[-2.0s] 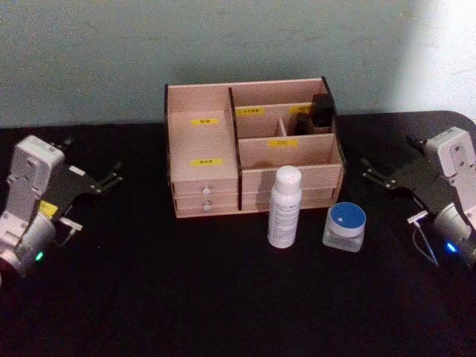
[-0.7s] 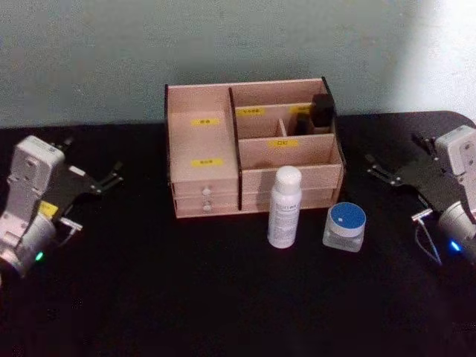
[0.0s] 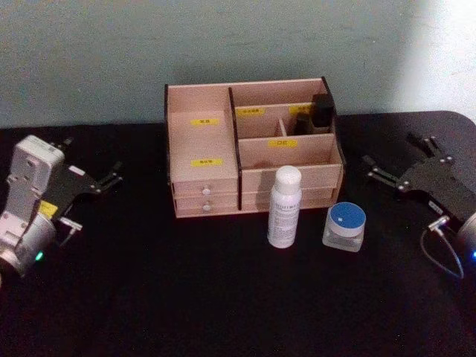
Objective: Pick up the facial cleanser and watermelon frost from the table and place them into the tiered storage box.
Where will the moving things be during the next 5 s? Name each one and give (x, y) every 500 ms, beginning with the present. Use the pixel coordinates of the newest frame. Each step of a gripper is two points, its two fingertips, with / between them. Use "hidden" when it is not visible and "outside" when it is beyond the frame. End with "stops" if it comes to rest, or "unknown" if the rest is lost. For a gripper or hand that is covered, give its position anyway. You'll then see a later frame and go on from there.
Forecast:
robot's right gripper: (369, 157)/(413, 133) (330, 186)/(367, 154) (305, 220)/(336, 186) (296, 223)/(326, 191) (288, 218)/(317, 187) (280, 216)/(308, 186) (276, 213)/(304, 184) (271, 211)/(300, 183) (270, 212)/(299, 184) (271, 212)/(299, 185) (274, 208)/(295, 187)

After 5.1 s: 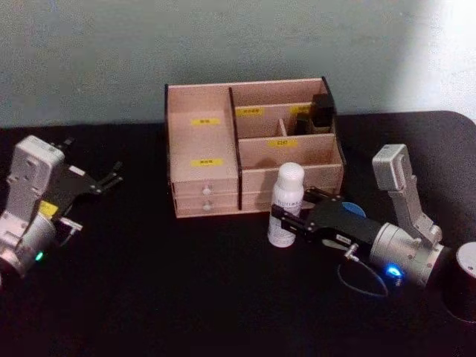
white bottle: (286, 205) (286, 205) (287, 201) (294, 174) (300, 131) (296, 104) (288, 94) (281, 89) (276, 89) (271, 92) (269, 98)
robot's right gripper: (275, 207)/(294, 188) (276, 206)/(293, 189) (276, 207)/(292, 189) (283, 178)/(301, 160) (295, 122)/(315, 107) (286, 101)/(306, 88) (276, 93)/(296, 80) (271, 88)/(291, 76) (266, 88)/(286, 76) (261, 91)/(281, 80) (259, 97)/(278, 85)

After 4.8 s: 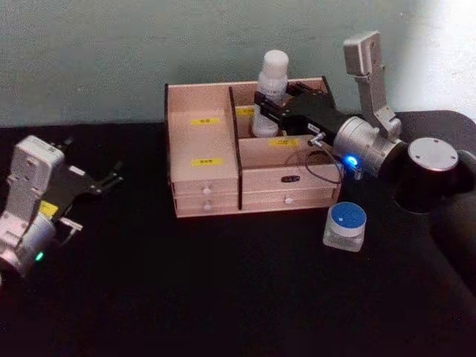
white bottle: (270, 94) (268, 103) (266, 108) (266, 109) (266, 112) (267, 115) stops
robot's right gripper: (260, 94)/(280, 82) (257, 102)/(277, 90) (256, 107)/(275, 96) (256, 108)/(275, 97) (256, 109)/(275, 97) (252, 112)/(280, 95) (250, 113)/(283, 94) (254, 106)/(288, 85) (277, 110)/(312, 85) (311, 150)/(345, 121) (327, 193)/(359, 162)

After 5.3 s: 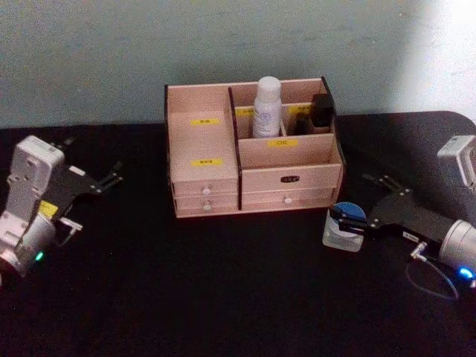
robot's right gripper: (333, 207)/(365, 177) (343, 218)/(375, 192) (342, 220)/(373, 196) (339, 221)/(369, 197) (337, 226)/(367, 201) (336, 230)/(366, 205) (337, 230)/(368, 206) (337, 229)/(367, 205) (335, 231)/(365, 207) (335, 231)/(366, 207) (339, 227)/(361, 209)

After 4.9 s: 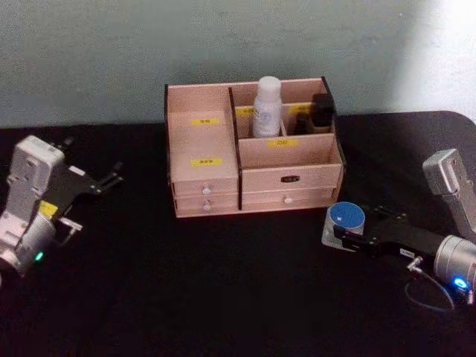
clear cream jar with blue lid: (344, 227) (344, 226) (344, 226) (343, 224) (332, 220) (308, 213) (279, 200) (252, 184) (233, 172) (218, 162) (211, 153)
robot's right gripper: (337, 228)/(362, 208) (339, 227)/(360, 210) (339, 227)/(360, 210) (339, 224)/(361, 206) (330, 221)/(351, 202) (305, 217)/(324, 195) (275, 203)/(293, 179) (248, 188)/(267, 164) (227, 174)/(245, 150) (210, 164)/(229, 140) (204, 153)/(224, 132)

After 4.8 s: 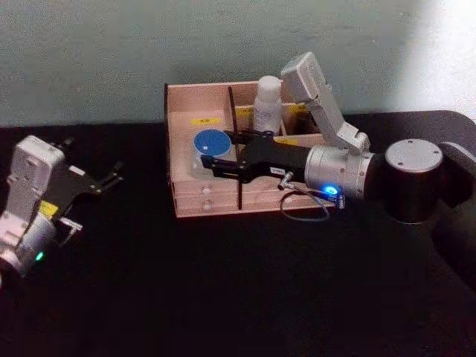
clear cream jar with blue lid: (212, 155) (209, 151) (207, 147) (204, 144) (204, 144) (205, 144) (205, 144) (205, 141) (202, 141) stops
robot's right gripper: (206, 156)/(225, 135) (203, 147)/(222, 128) (199, 144)/(219, 126) (196, 143)/(216, 126) (197, 144)/(217, 127) (197, 143)/(217, 127) (197, 143)/(217, 127) (194, 147)/(222, 125) (194, 147)/(222, 125) (192, 139)/(220, 115) (219, 131)/(247, 105)

